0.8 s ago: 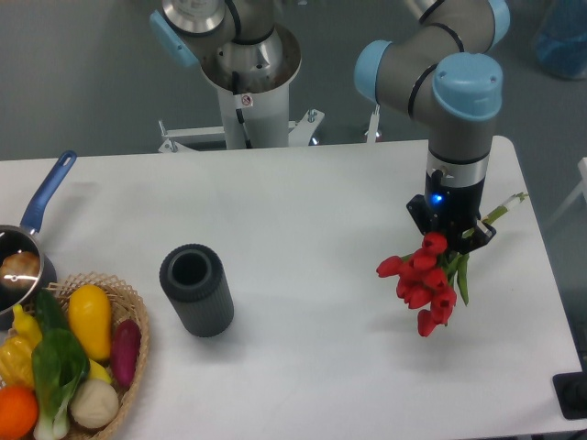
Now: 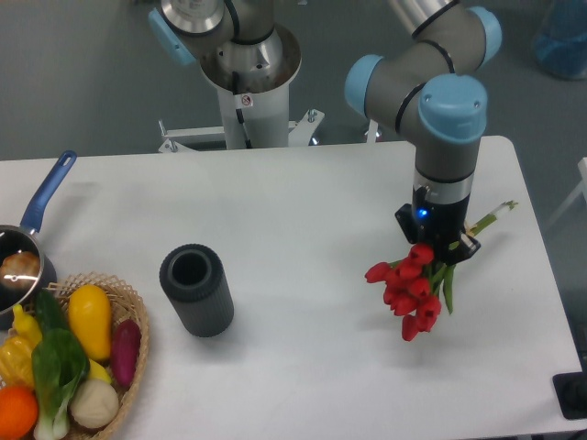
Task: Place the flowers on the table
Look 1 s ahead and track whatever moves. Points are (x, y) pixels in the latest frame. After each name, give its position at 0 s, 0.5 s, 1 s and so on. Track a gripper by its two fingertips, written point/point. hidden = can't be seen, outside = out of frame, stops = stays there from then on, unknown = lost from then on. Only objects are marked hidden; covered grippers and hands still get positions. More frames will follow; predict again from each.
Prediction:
bunch of red tulips: (424, 278) (391, 302) (383, 292)
robot gripper: (429, 259)/(439, 267) (399, 264)/(419, 278) (384, 248)/(431, 280)

